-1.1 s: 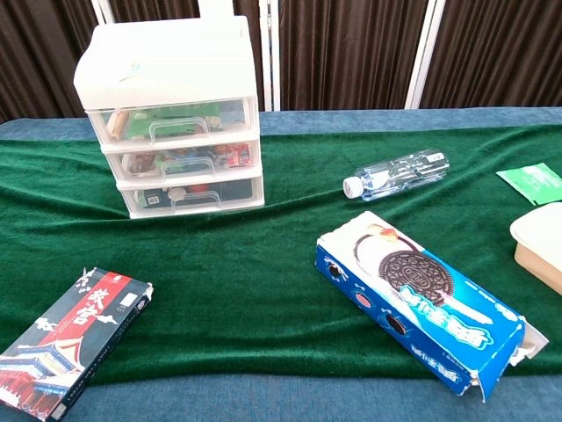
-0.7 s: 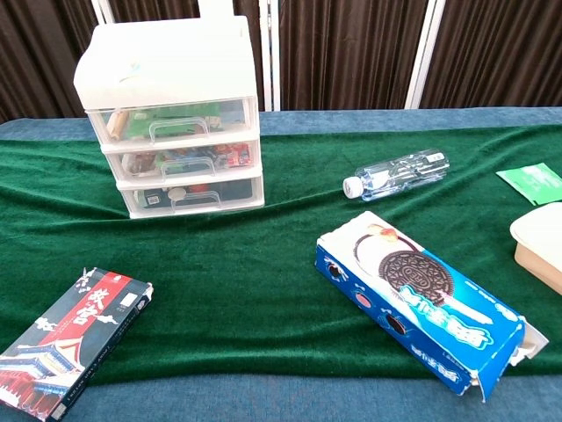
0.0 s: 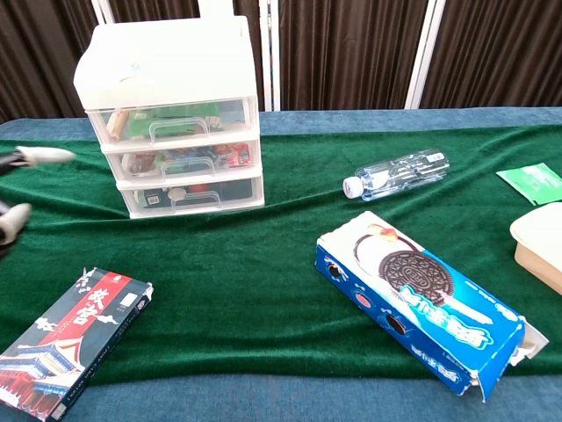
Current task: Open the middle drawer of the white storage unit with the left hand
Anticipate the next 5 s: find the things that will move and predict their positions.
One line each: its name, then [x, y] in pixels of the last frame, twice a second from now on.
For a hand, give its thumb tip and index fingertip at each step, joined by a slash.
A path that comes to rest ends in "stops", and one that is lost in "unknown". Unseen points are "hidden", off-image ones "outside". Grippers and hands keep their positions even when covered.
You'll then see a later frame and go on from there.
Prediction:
left robot hand: [27, 207]/[75, 156] [105, 160]/[146, 135] [153, 149]/[183, 130] [165, 151]/[190, 133] [175, 147]/[198, 131] [181, 148]/[203, 131] [184, 149]/[206, 135] [185, 150]/[210, 135] [186, 155]/[213, 139] [188, 163]/[216, 145] [183, 167]/[216, 147]

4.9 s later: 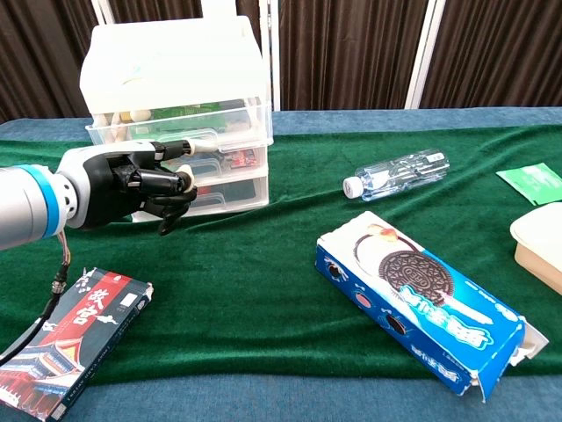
clear plastic drawer with green packets: [180, 131] [177, 133] [177, 133] [177, 133] [177, 133] [177, 133] [177, 133] [179, 137] [183, 142] [186, 145] [183, 147]
left robot hand: [186, 166]/[218, 147] [168, 172]/[203, 147] [133, 178]/[172, 135] [95, 140]/[138, 92] [103, 135]/[141, 96] [119, 142]/[156, 112] [119, 146]/[158, 129] [121, 144]/[161, 143] [126, 150]/[169, 152] [129, 156]/[175, 158] [124, 153]/[170, 136]

